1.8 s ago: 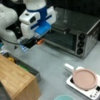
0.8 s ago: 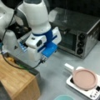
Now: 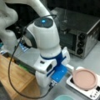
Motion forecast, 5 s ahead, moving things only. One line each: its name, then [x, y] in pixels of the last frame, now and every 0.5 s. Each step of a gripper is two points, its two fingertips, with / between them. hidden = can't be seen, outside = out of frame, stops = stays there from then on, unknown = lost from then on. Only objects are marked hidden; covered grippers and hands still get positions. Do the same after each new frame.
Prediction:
gripper: [52, 84]/[62, 73] outside/[67, 87] outside/[73, 98] outside outside outside outside outside/[69, 98] outside outside outside

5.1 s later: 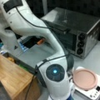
gripper: outside outside outside outside [69, 98]/[71, 95] [79, 87]/[81, 83] [83, 80]/[85, 76] [84, 77]/[87, 74] [84, 78]/[86, 74] stops

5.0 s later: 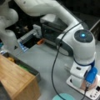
gripper: [84, 78]/[86, 75] [82, 82]/[88, 71] [82, 82]/[89, 70] [80, 78]/[87, 67] [73, 70]/[81, 59] [54, 66]/[63, 56] [34, 59]/[44, 51] [22, 54]/[31, 46] [14, 53]/[23, 46] [17, 57]/[27, 49] [22, 62]/[31, 54]

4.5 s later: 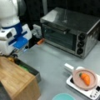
grey drawer: [19, 70] [19, 70] [19, 70] [19, 70] [19, 70] [19, 70] [22, 68] [24, 66] [26, 65] [27, 64] [27, 64]
yellow toy bell pepper: [10, 61] hidden hidden hidden hidden hidden [12, 60] [15, 58] [17, 57] [18, 56] [18, 56]
green toy cucumber: [23, 69] [23, 69] [23, 69] [23, 69] [23, 69] [23, 69] [26, 67] [28, 65] [30, 63] [31, 63] [31, 63]
gripper: [17, 57]/[27, 49] [22, 62]/[31, 54] [22, 62]/[30, 53] [22, 62]/[30, 53] [22, 62]/[30, 53] [23, 62]/[31, 53] [25, 60]/[33, 52] [28, 58]/[36, 49] [30, 56]/[39, 48] [31, 55]/[39, 47] [31, 55]/[39, 47]

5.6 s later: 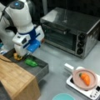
gripper: [30, 55]/[39, 47] [28, 57]/[37, 49] [27, 56]/[36, 47] [29, 51]/[38, 43] [41, 51]/[50, 43] [51, 54]/[59, 45] [59, 58]/[67, 48] [68, 65]/[75, 54] [74, 72]/[81, 61] [76, 76]/[82, 65] [77, 78]/[83, 67]

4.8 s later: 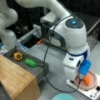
orange toy carrot: [85, 79] [85, 79] [85, 79] [85, 79] [85, 79] [85, 79] [86, 80] [85, 77] [83, 71] [80, 66] [76, 61]
gripper: [76, 77]/[83, 67] [77, 79]/[83, 68] [78, 80]/[85, 69] [80, 82]/[86, 71] [81, 83]/[86, 72] [81, 83]/[87, 73] [82, 80]/[85, 76] [83, 79]/[85, 74] [81, 71]/[83, 66] [79, 68]/[80, 63] [74, 63]/[74, 58]

